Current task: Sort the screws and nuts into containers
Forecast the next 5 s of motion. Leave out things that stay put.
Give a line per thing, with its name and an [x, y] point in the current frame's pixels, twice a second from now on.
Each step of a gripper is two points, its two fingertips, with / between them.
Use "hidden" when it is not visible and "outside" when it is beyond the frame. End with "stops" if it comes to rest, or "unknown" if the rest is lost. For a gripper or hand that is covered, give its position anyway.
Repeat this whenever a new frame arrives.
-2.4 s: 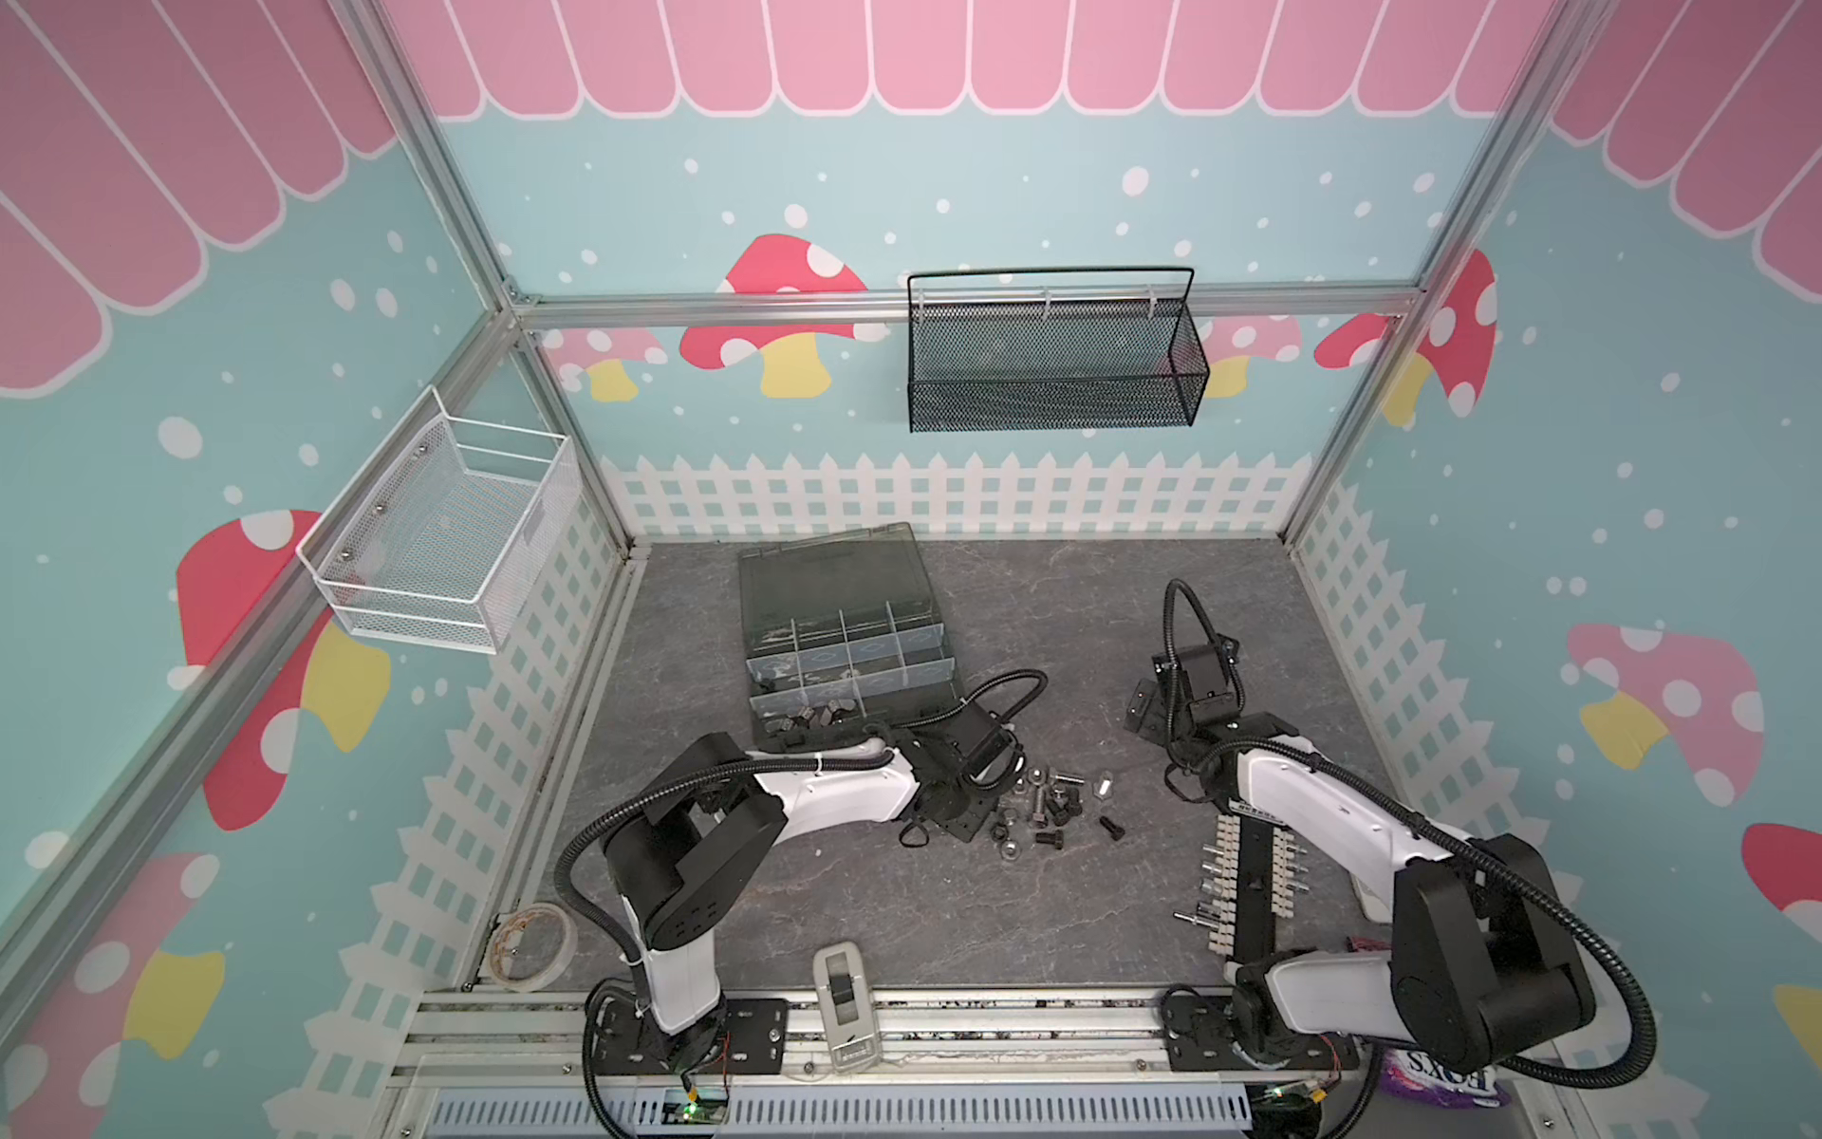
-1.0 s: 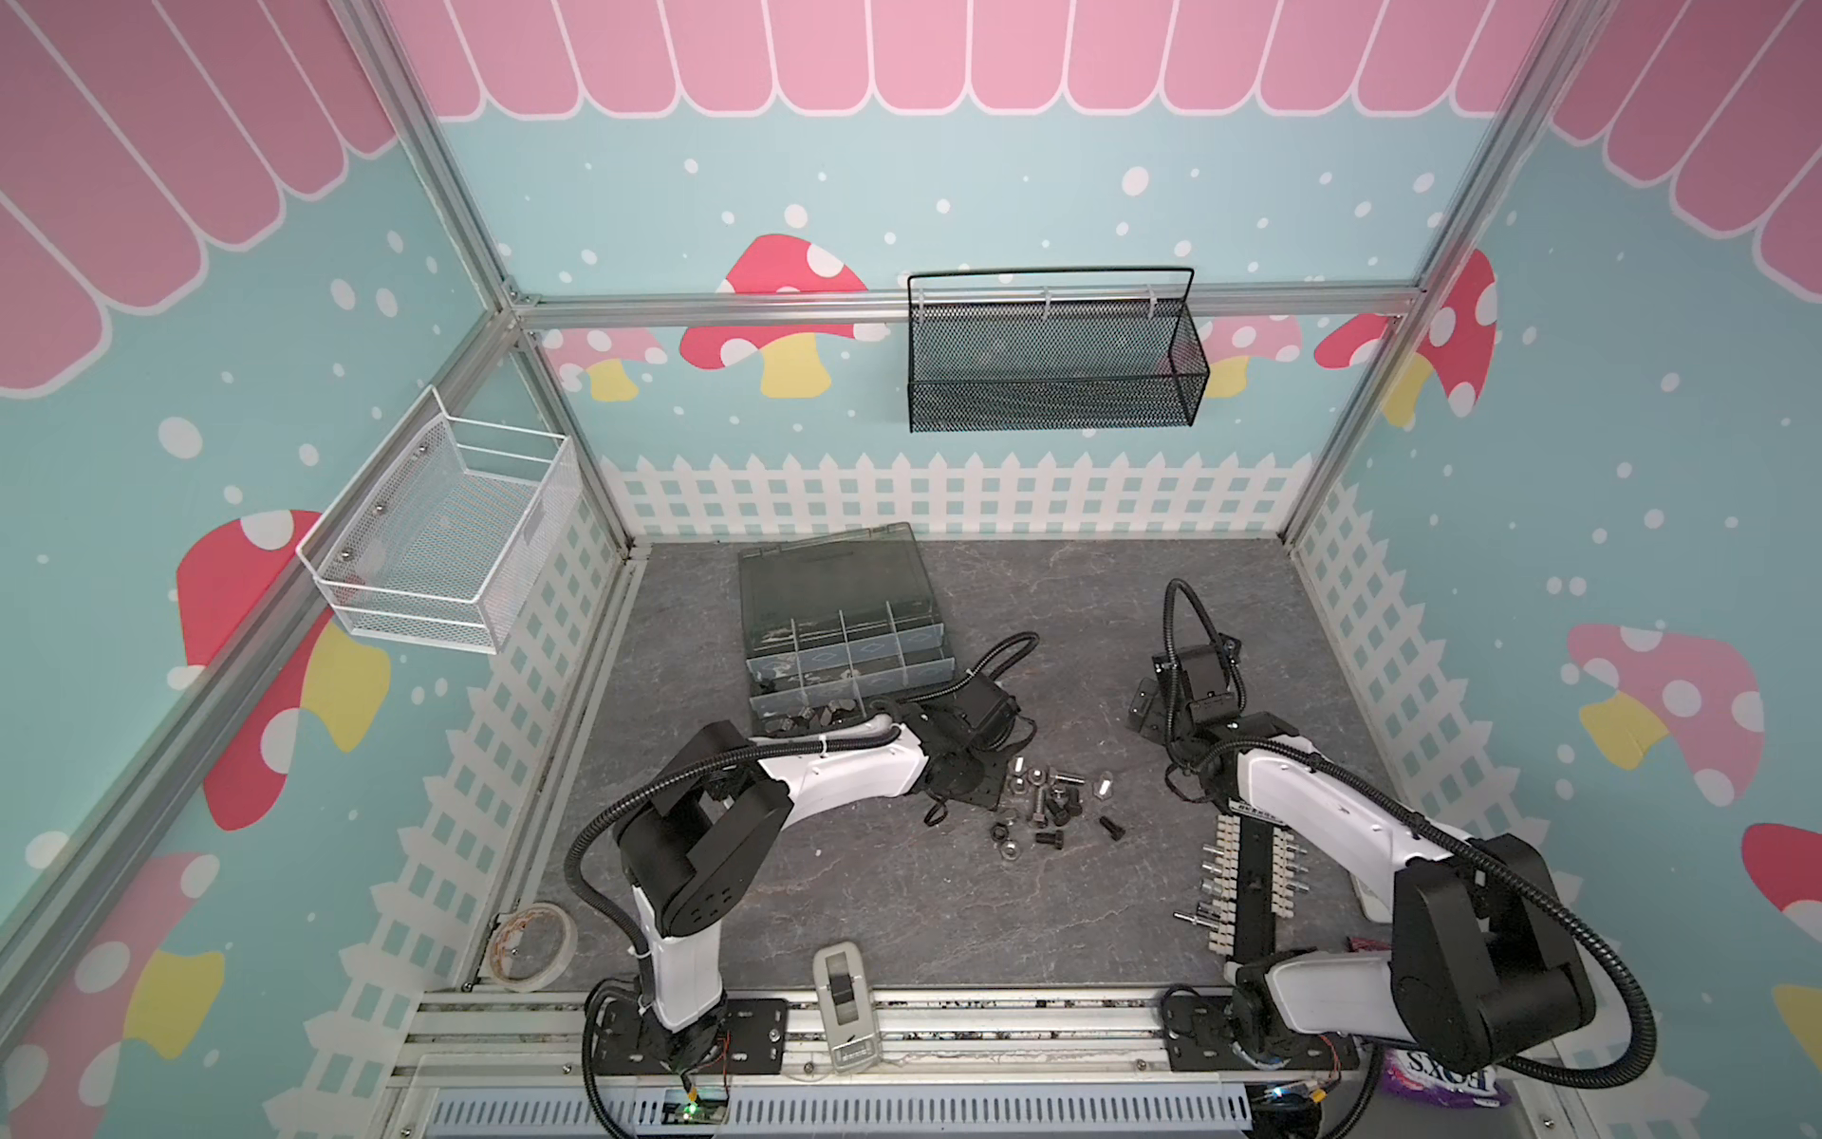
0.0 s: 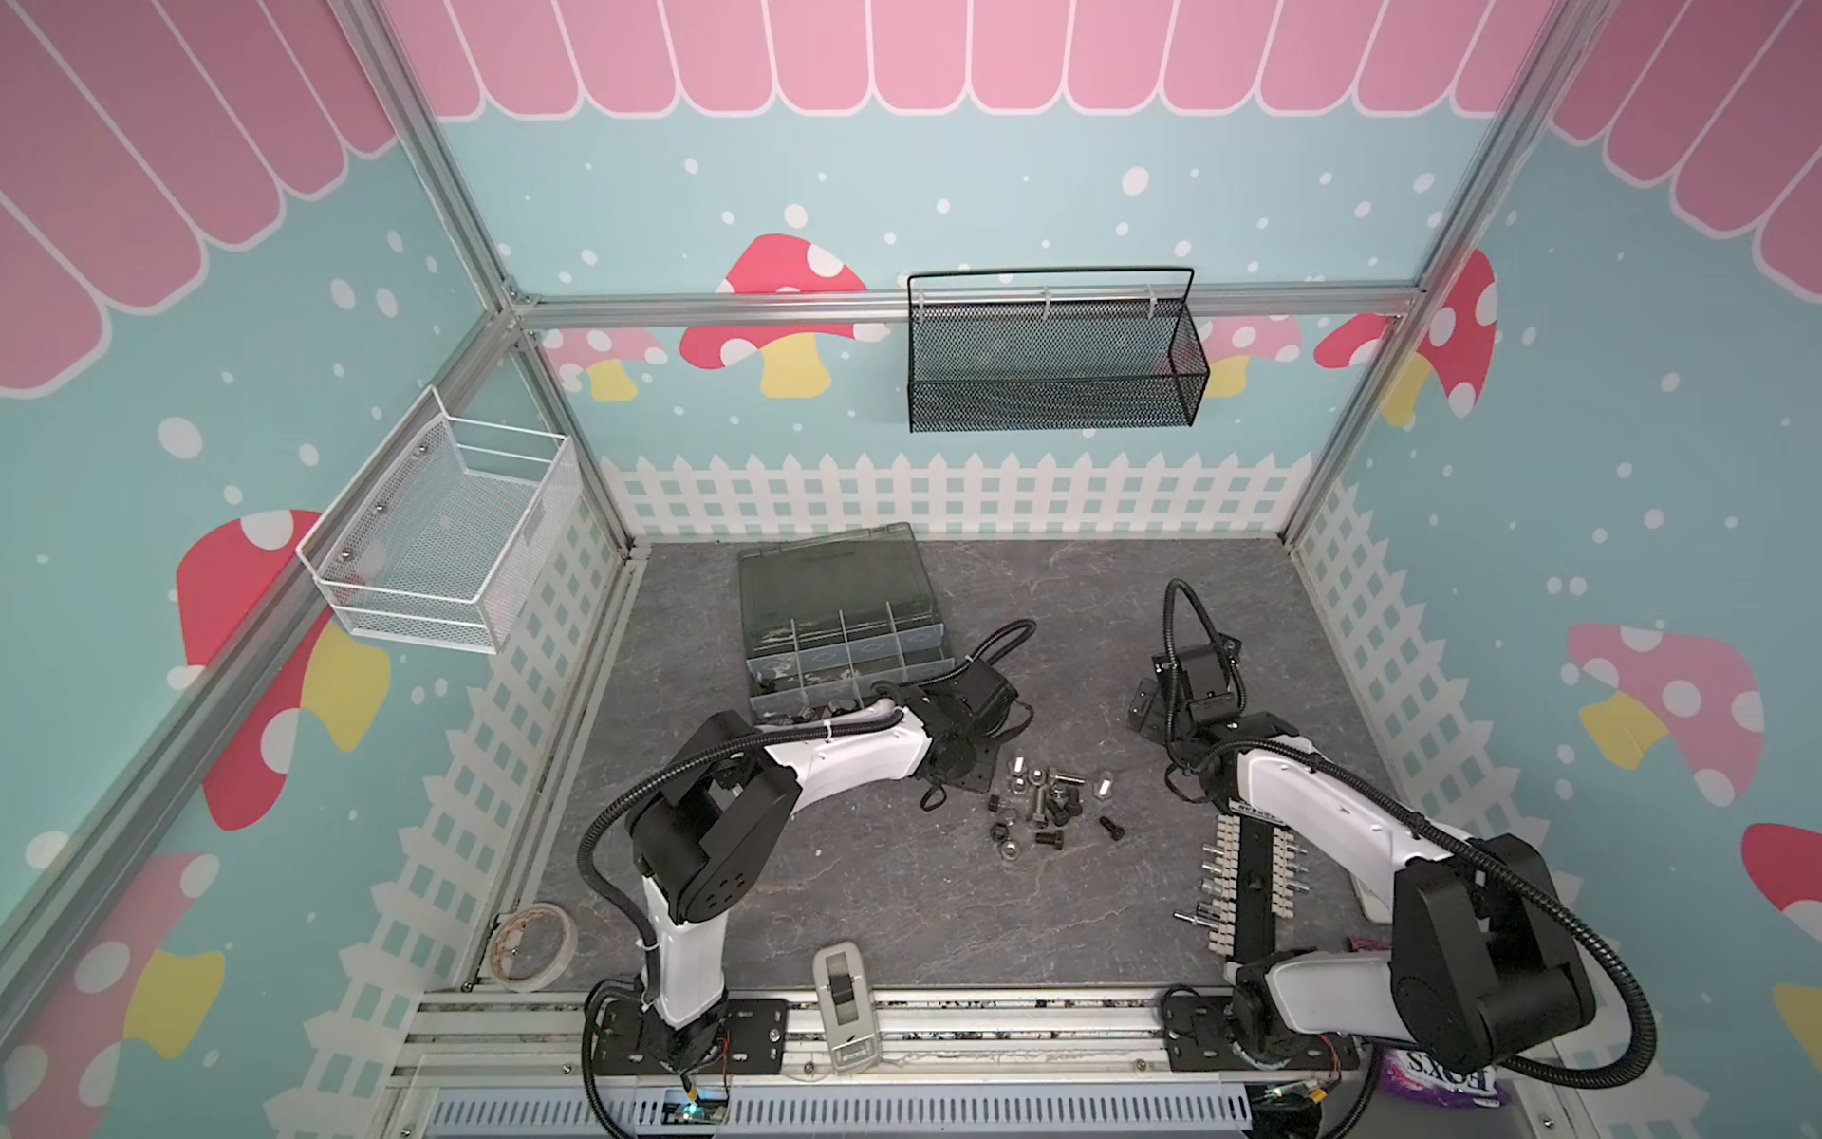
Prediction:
left gripper: [959, 777]/[974, 783] [962, 777]/[977, 783] [965, 777]/[979, 783] [915, 749]/[929, 754] [831, 702]/[845, 706] [772, 673]/[786, 675] [765, 675]/[782, 675] [796, 684]/[818, 686] [890, 734]/[910, 741] [966, 792]/[986, 801] [980, 798]/[1000, 807]

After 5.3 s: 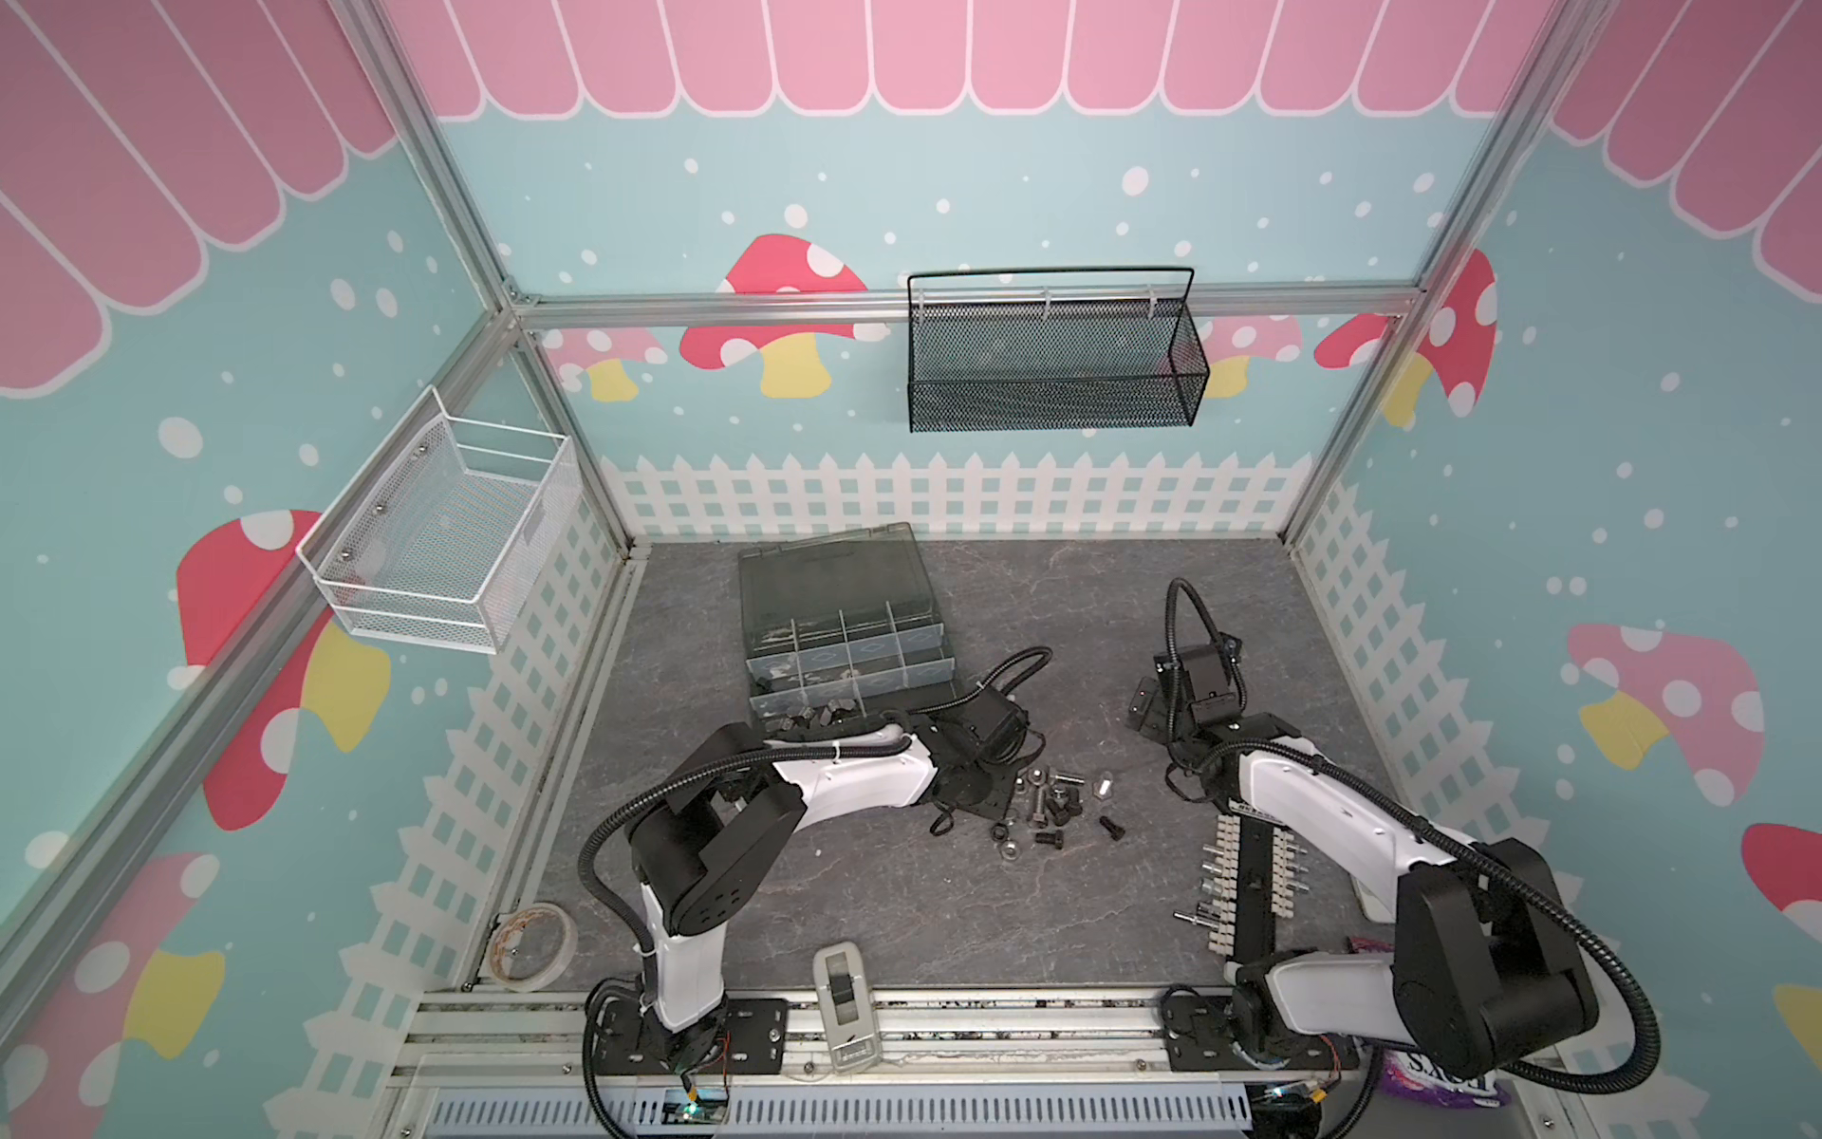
left gripper: [982, 800]/[1002, 809] [984, 802]/[999, 809] [974, 791]/[986, 796] [891, 726]/[903, 731] [813, 682]/[824, 685] [779, 669]/[796, 672] [802, 677]/[822, 680] [843, 688]/[863, 693] [918, 723]/[938, 731] [961, 770]/[981, 779] [976, 814]/[996, 823]

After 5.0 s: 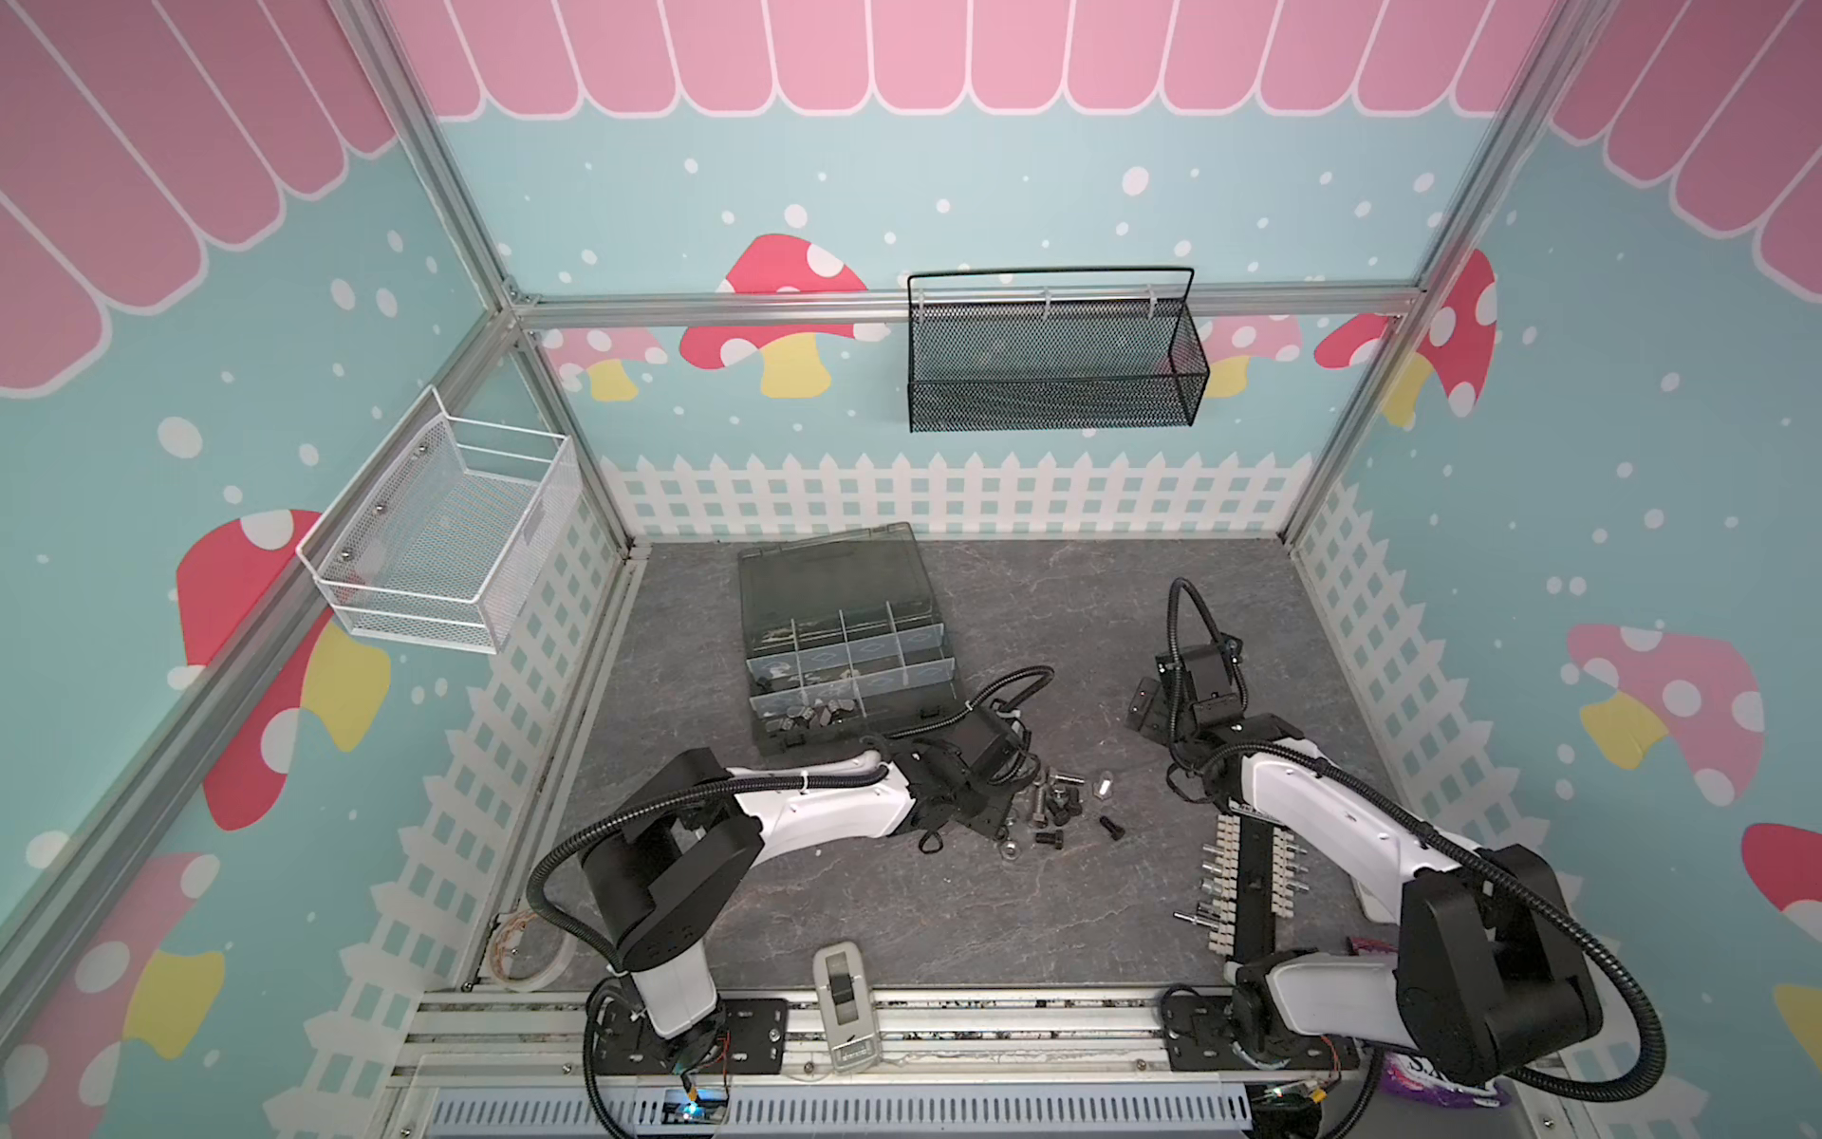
left gripper: [976, 814]/[996, 823] [971, 826]/[988, 837] [976, 834]/[994, 846] [985, 834]/[1002, 846] [985, 834]/[1002, 846] [987, 830]/[1005, 841] [988, 829]/[1003, 838] [983, 833]/[998, 842] [933, 795]/[947, 803] [835, 710]/[849, 715] [752, 672]/[766, 675]

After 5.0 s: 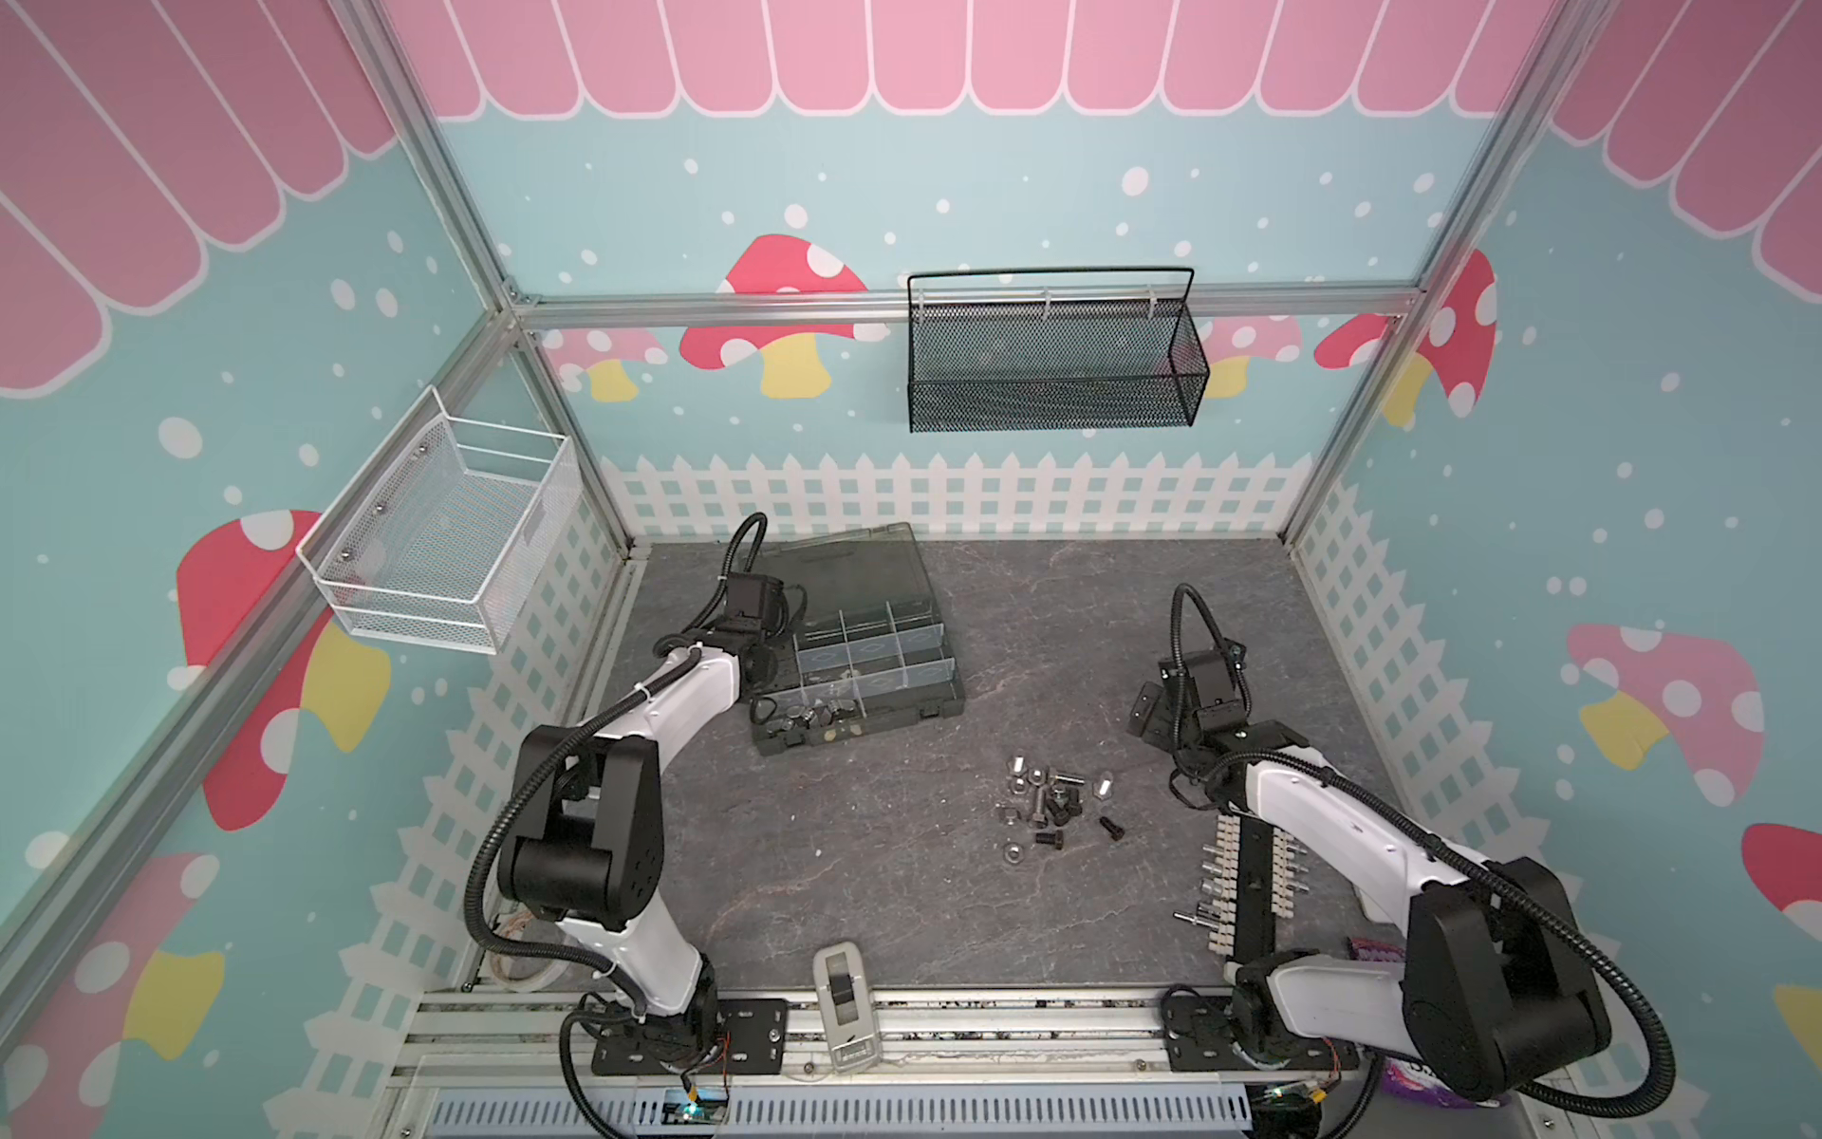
left gripper: [752, 672]/[766, 675] [757, 675]/[774, 678] [748, 677]/[770, 680] [787, 694]/[803, 708] [793, 720]/[807, 740] stops
right gripper: [1133, 720]/[1147, 692] [1130, 723]/[1144, 695] [1111, 745]/[1121, 716] [1064, 765]/[1070, 739] [1022, 769]/[1032, 750] [1011, 769]/[1022, 755] [1011, 769]/[1019, 760] [963, 707]/[969, 699] [926, 695]/[932, 686] [910, 693]/[916, 684] [908, 695]/[914, 681]

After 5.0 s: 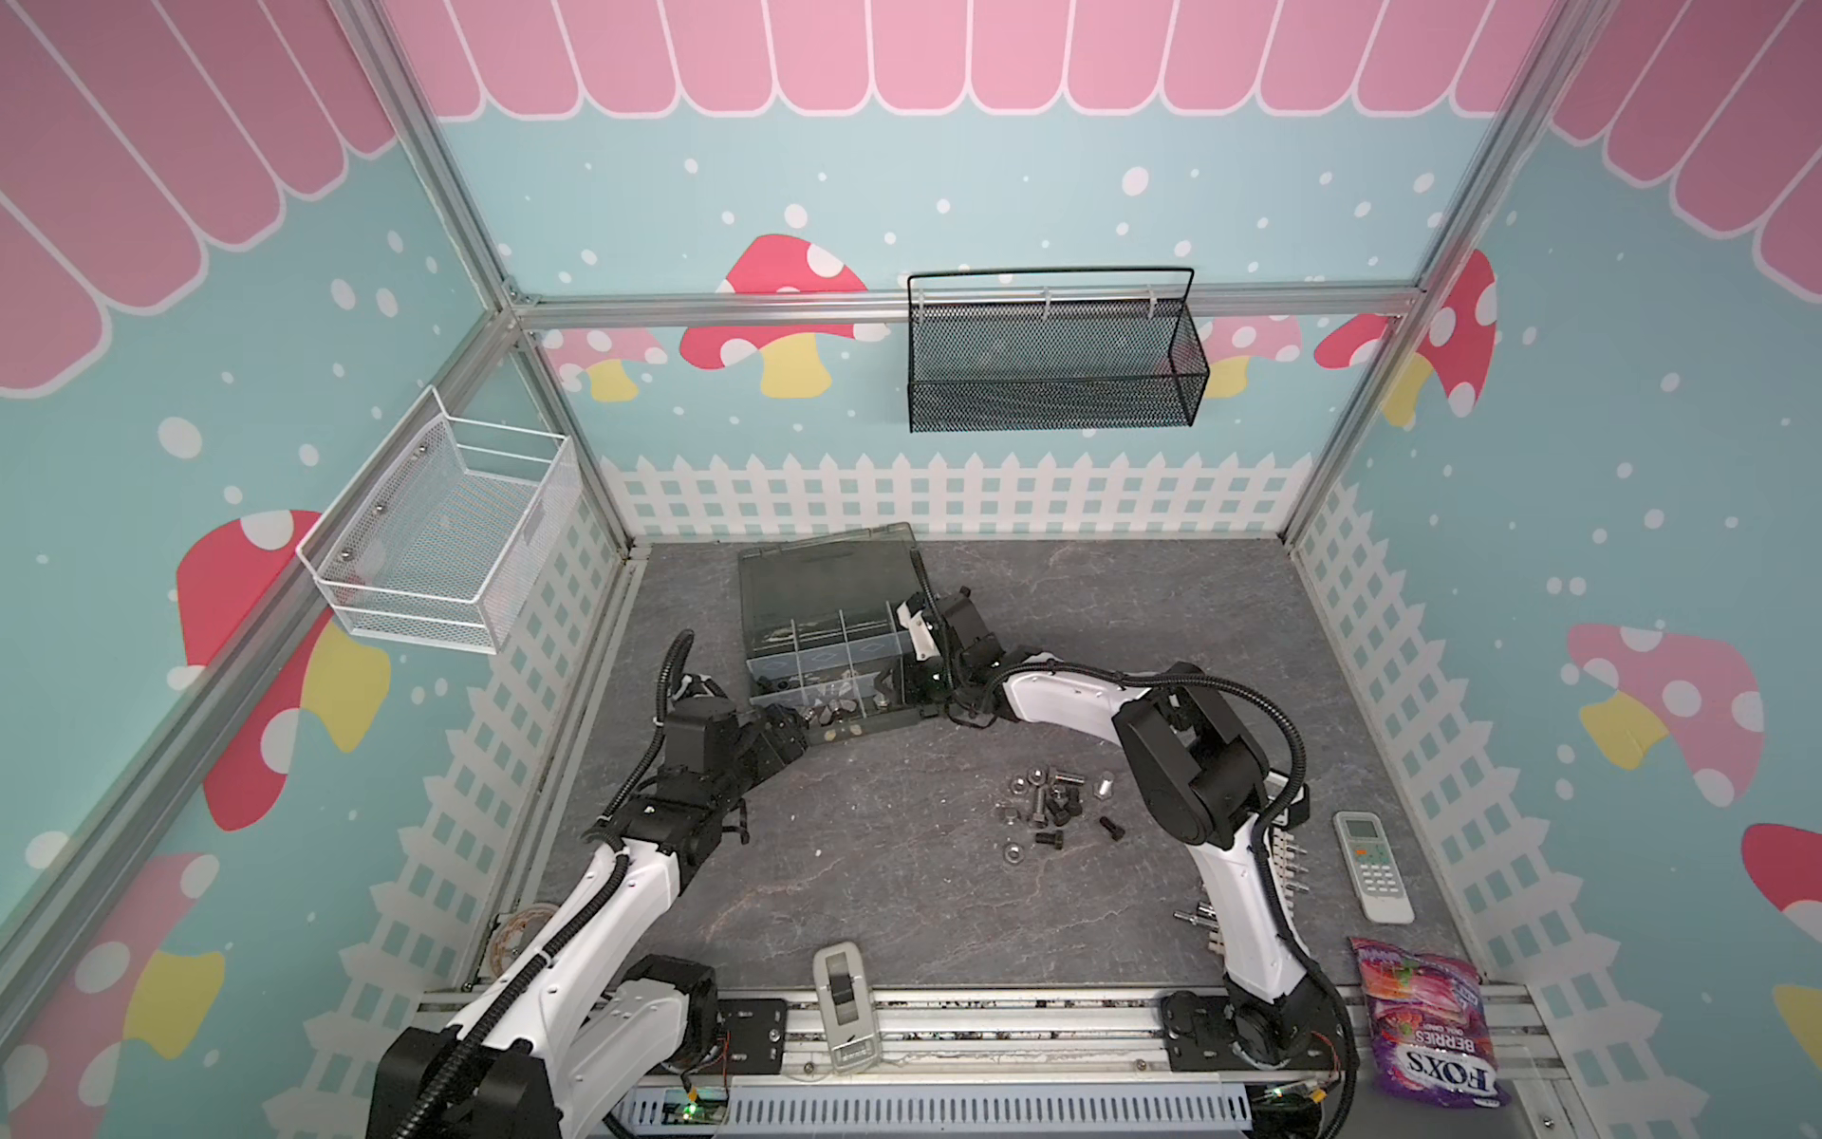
right gripper: [908, 695]/[914, 681] [920, 692]/[925, 678] [939, 692]/[945, 678] [1007, 739]/[1015, 724] [1074, 785]/[1085, 771] [1091, 794]/[1105, 780] [1090, 788]/[1104, 775] [1088, 783]/[1098, 773] [1080, 779]/[1088, 770] [1070, 773]/[1078, 764] [1056, 765]/[1065, 756]

